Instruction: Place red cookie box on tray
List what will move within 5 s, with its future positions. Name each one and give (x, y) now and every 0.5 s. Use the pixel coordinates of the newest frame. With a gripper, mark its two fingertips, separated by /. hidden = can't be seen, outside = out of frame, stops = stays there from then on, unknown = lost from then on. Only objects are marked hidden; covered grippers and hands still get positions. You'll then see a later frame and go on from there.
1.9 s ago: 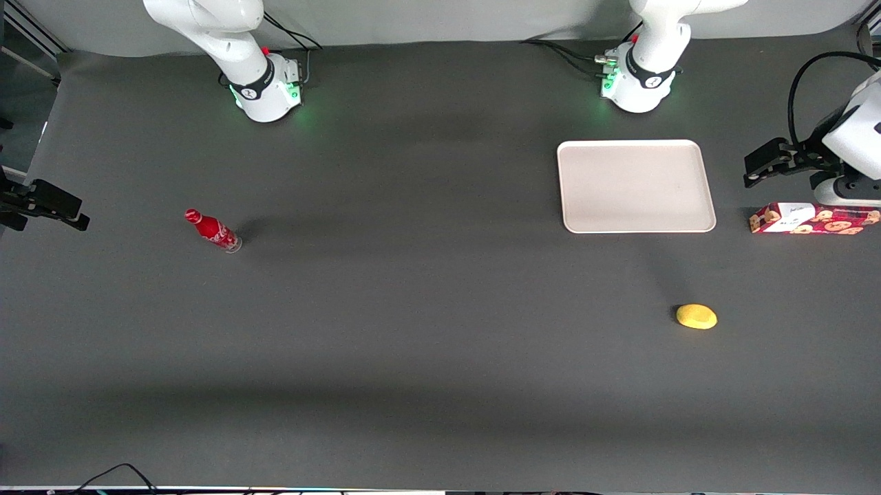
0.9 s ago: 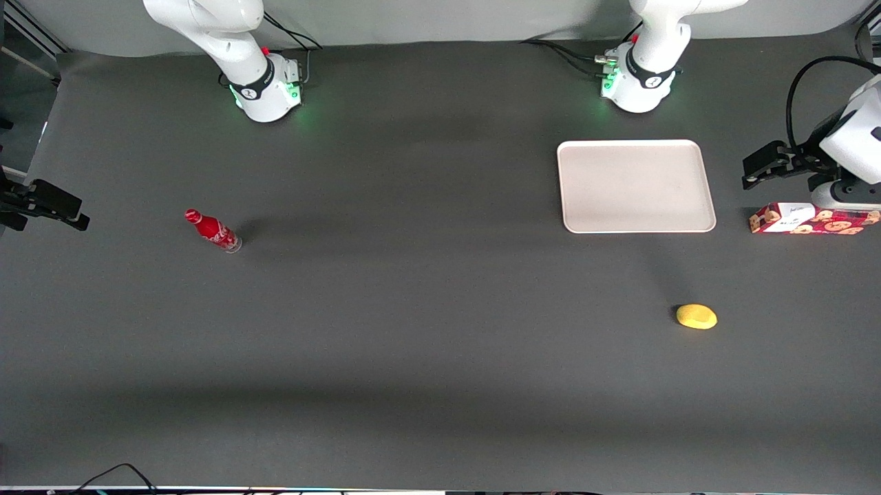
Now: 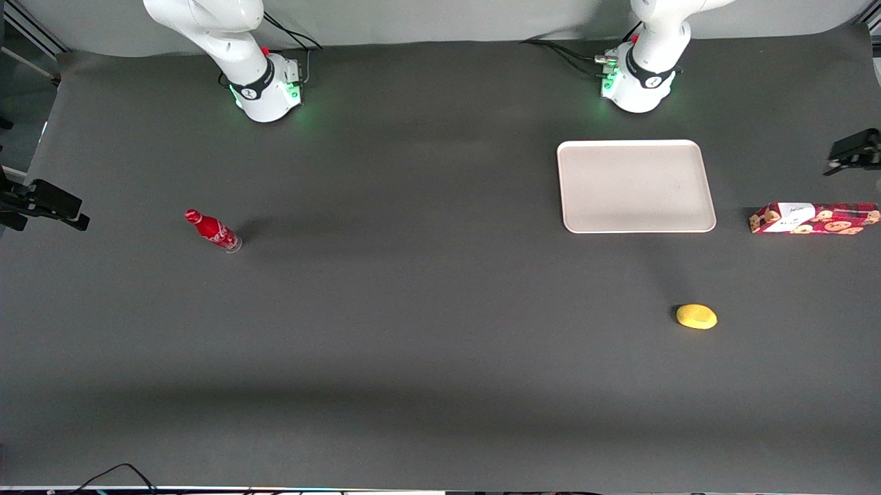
red cookie box: (815, 219) (815, 219) (815, 219) (815, 219) (815, 219) (814, 218) (814, 218) (823, 223) (856, 220) (876, 214) (858, 204)
right gripper: (829, 164)/(825, 175) (875, 152)/(867, 170) (866, 151)/(858, 170) (837, 172)/(845, 201) (815, 188)/(834, 224) (815, 194)/(830, 223) (815, 200)/(826, 222) (829, 208)/(837, 226) outside outside outside

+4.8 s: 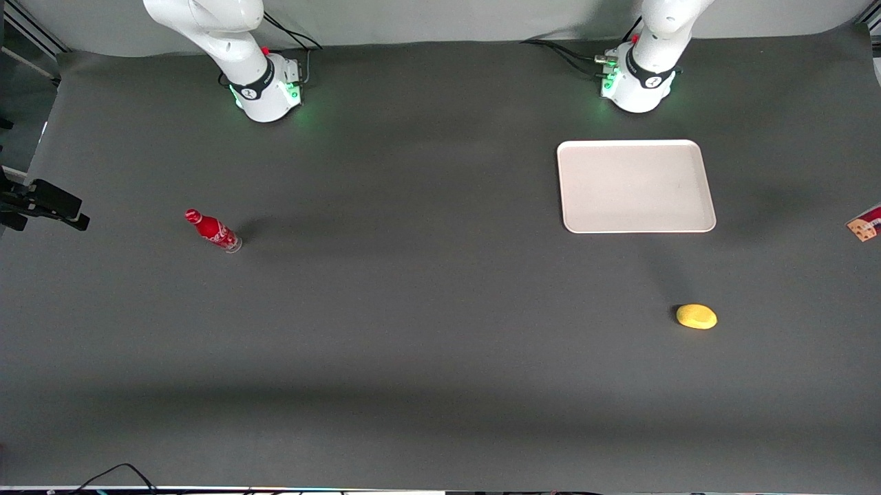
red cookie box: (876, 217) (821, 191) (756, 169) (722, 170) (701, 182) (694, 184) stops
right gripper: outside outside (750, 154)/(750, 170) (716, 156)/(716, 171) (693, 168)/(695, 183) (687, 167)/(688, 182) (686, 171)/(687, 185) (717, 176)/(718, 188) (762, 180)/(764, 190) (761, 182)/(763, 192) (744, 204)/(747, 214)

